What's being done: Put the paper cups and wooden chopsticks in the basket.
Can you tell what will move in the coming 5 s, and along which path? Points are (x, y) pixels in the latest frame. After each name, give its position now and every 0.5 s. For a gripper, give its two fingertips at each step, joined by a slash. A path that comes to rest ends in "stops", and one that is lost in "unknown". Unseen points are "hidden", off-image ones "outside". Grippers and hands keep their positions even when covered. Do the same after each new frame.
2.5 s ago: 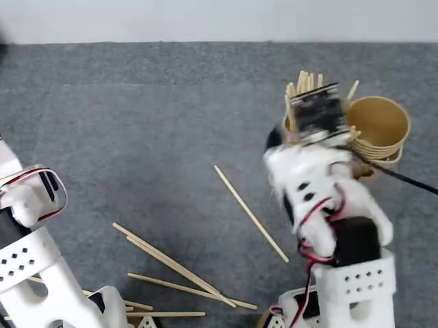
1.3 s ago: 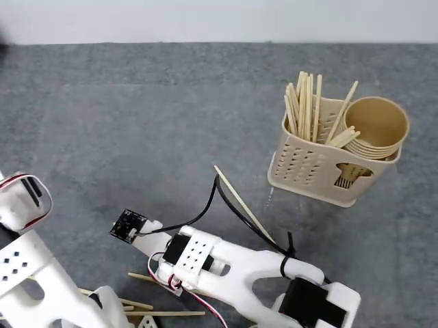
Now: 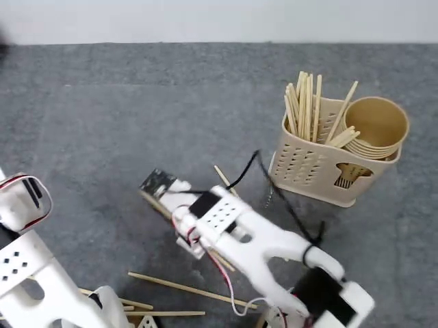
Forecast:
wooden chopstick: (186, 229) (232, 155) (277, 81) (297, 108) (309, 124) stops
wooden chopstick: (189, 233) (197, 237) (205, 242) stops
left gripper: (8, 191)/(29, 186) (8, 191)/(29, 186) (8, 191)/(29, 186) (8, 191)/(29, 186) (12, 196)/(33, 193) (23, 209)/(43, 212) (33, 222)/(53, 230) (40, 256)/(53, 270) (49, 277)/(58, 294) (58, 282)/(65, 299) (66, 280)/(73, 297)
right gripper: (182, 230)/(188, 225) (229, 165)/(236, 161) (276, 100)/(285, 98) (302, 94)/(320, 91) (304, 114)/(327, 108) (271, 171)/(292, 162) (239, 229)/(257, 216) stops

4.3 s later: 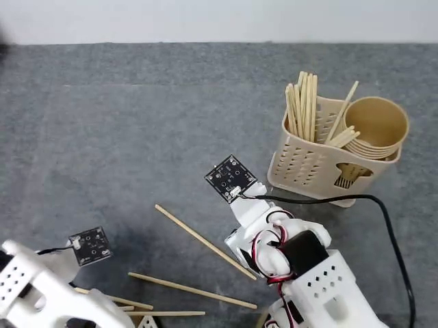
wooden chopstick: (205, 242) (205, 242) (205, 242) (205, 242) (205, 242) (204, 240) (198, 231) (201, 224) (195, 237) (192, 242) (192, 242)
wooden chopstick: (251, 213) (251, 213) (251, 213) (251, 213) (251, 213) (250, 212) (246, 208) (246, 206) (245, 209) stops
wooden chopstick: (192, 291) (192, 291) (192, 291) (192, 291) (192, 291) (190, 288) (184, 264) (193, 222) (178, 242) (172, 250) (172, 250)
wooden chopstick: (90, 294) (90, 294) (90, 294) (90, 294) (90, 294) (89, 290) (83, 272) (82, 258) (94, 269) (101, 243) (105, 192)
wooden chopstick: (141, 314) (141, 314) (141, 314) (141, 314) (141, 314) (139, 313) (133, 305) (135, 304) (141, 310) (143, 313) (143, 313)
wooden chopstick: (68, 314) (68, 314) (68, 314) (68, 314) (68, 314) (66, 310) (58, 292) (58, 292) (64, 316) hidden hidden
left gripper: (55, 282)/(62, 299) (63, 282)/(70, 299) (70, 278)/(77, 296) (70, 272)/(77, 291) (64, 272)/(70, 289) (55, 281)/(58, 290) (47, 278)/(50, 285) (52, 273)/(55, 279) (58, 284)/(61, 290) (67, 262)/(71, 267) (78, 217)/(83, 222)
right gripper: (240, 226)/(259, 213) (240, 226)/(259, 213) (240, 226)/(259, 213) (240, 226)/(259, 213) (240, 226)/(259, 213) (240, 226)/(259, 213) (240, 226)/(259, 213) (240, 226)/(259, 213) (240, 226)/(259, 213) (247, 224)/(267, 213) (260, 221)/(281, 212)

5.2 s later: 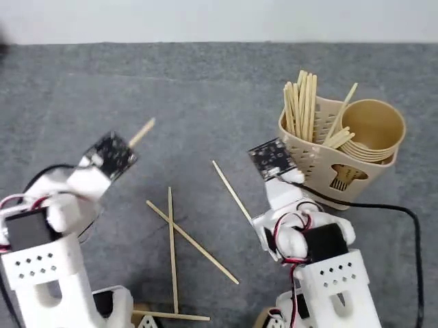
wooden chopstick: (245, 210) (245, 210) (245, 210) (245, 210) (245, 210) (245, 210) (245, 210) (245, 210) (242, 212) (237, 201) (244, 168)
wooden chopstick: (106, 172) (161, 100) (228, 67) (291, 59) (319, 105) (319, 124) stops
left gripper: (83, 200)/(88, 204) (149, 116)/(158, 118) (223, 66)/(234, 67) (286, 56)/(298, 56) (303, 69)/(322, 74) (230, 67)/(255, 71) (129, 100)/(157, 97) (91, 132)/(116, 127) (94, 149)/(117, 146) (98, 156)/(120, 152) (100, 157)/(121, 154)
right gripper: (266, 220)/(287, 211) (272, 227)/(293, 220) (273, 235)/(294, 228) (273, 240)/(293, 231) (272, 241)/(292, 232) (274, 238)/(294, 230) (254, 223)/(273, 213) (231, 205)/(249, 194) (225, 197)/(237, 190) (224, 185)/(231, 181) (231, 153)/(238, 149)

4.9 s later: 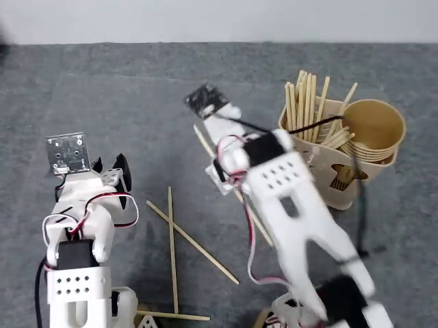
wooden chopstick: (192, 242) (192, 242) (192, 242) (192, 242) (192, 242) (192, 242) (192, 242) (196, 243) (214, 239) (244, 148) (293, 90)
wooden chopstick: (233, 185) (285, 101) (313, 81) (303, 116) (300, 130) (300, 130) (300, 130) (300, 130) (300, 130) hidden hidden
wooden chopstick: (172, 250) (172, 250) (172, 250) (172, 250) (172, 250) (172, 250) (172, 250) (195, 242) (211, 237) (242, 146) (293, 87)
left gripper: (100, 157)/(121, 154) (100, 157)/(121, 154) (100, 157)/(121, 154) (84, 160)/(106, 154) (72, 162)/(93, 154) (66, 163)/(86, 155) (61, 165)/(81, 156) stops
right gripper: (220, 172)/(227, 168) (276, 77)/(286, 74) (307, 65)/(318, 64) (286, 96)/(313, 91) (222, 169)/(248, 158) (183, 214)/(201, 201) (159, 230)/(175, 216) (168, 221)/(174, 216) (183, 212)/(190, 206) (227, 126)/(238, 122) (286, 58)/(300, 57)

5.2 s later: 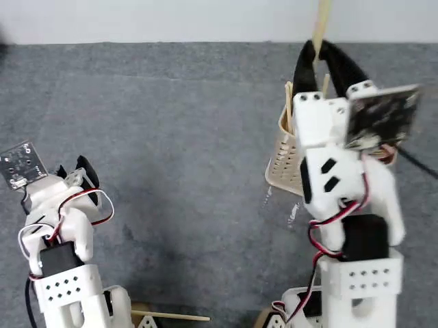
wooden chopstick: (313, 79) (302, 114) (294, 135) stops
wooden chopstick: (314, 77) (308, 106) (304, 124) stops
wooden chopstick: (143, 313) (143, 313) (143, 313) (143, 313) (143, 313) (143, 314) (143, 314) (143, 314) (155, 287) (168, 244) (218, 145)
left gripper: (61, 165)/(81, 156) (61, 165)/(81, 156) (61, 165)/(81, 156) (55, 164)/(74, 155) (36, 163)/(56, 152) outside outside outside outside outside outside
right gripper: (310, 40)/(323, 40) (291, 72)/(315, 68) (253, 142)/(280, 131) (218, 241)/(235, 222) (208, 288)/(215, 268) (200, 306)/(204, 287) (191, 317)/(194, 303) (187, 322)/(189, 314) (189, 310)/(192, 304) (199, 283)/(205, 278) (227, 193)/(236, 190)

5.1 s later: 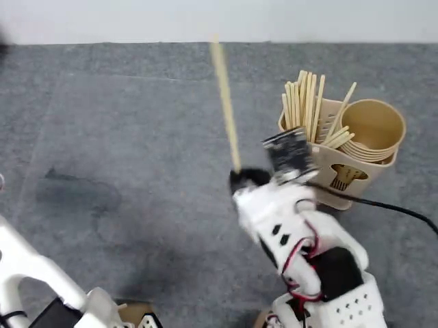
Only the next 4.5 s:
wooden chopstick: (306, 124) (306, 124) (306, 124) (303, 128) (299, 135) (289, 147) (300, 126) stops
wooden chopstick: (293, 135) (293, 135) (293, 135) (291, 139) (287, 145) (279, 152) (285, 139) stops
wooden chopstick: (298, 130) (298, 130) (298, 130) (296, 134) (292, 141) (284, 150) (294, 134) stops
wooden chopstick: (303, 124) (303, 124) (303, 124) (301, 129) (296, 136) (287, 148) (298, 127) stops
wooden chopstick: (315, 124) (315, 124) (315, 124) (311, 129) (304, 136) (292, 147) (305, 127) stops
wooden chopstick: (229, 123) (263, 126) (297, 129) (306, 134) (298, 140) (289, 150) (300, 135) (297, 138) stops
beige plastic basket: (329, 154) (329, 154) (329, 154) (328, 156) (325, 161) (324, 167) (326, 157) stops
stack of brown paper cups: (371, 135) (371, 135) (371, 135) (368, 145) (362, 161) (355, 177) (368, 138) stops
left gripper: outside outside outside outside outside (2, 230)/(23, 225) (3, 232)/(26, 228) (3, 231)/(21, 235) (7, 242)/(22, 250) (29, 243)/(45, 251)
right gripper: (233, 172)/(243, 169) (261, 150)/(277, 147) (289, 129)/(311, 125) (287, 133)/(306, 129) (264, 154)/(274, 150) (257, 158)/(267, 152) (294, 113)/(303, 112) (295, 124)/(312, 121) (263, 164)/(277, 159) (244, 191)/(255, 184)

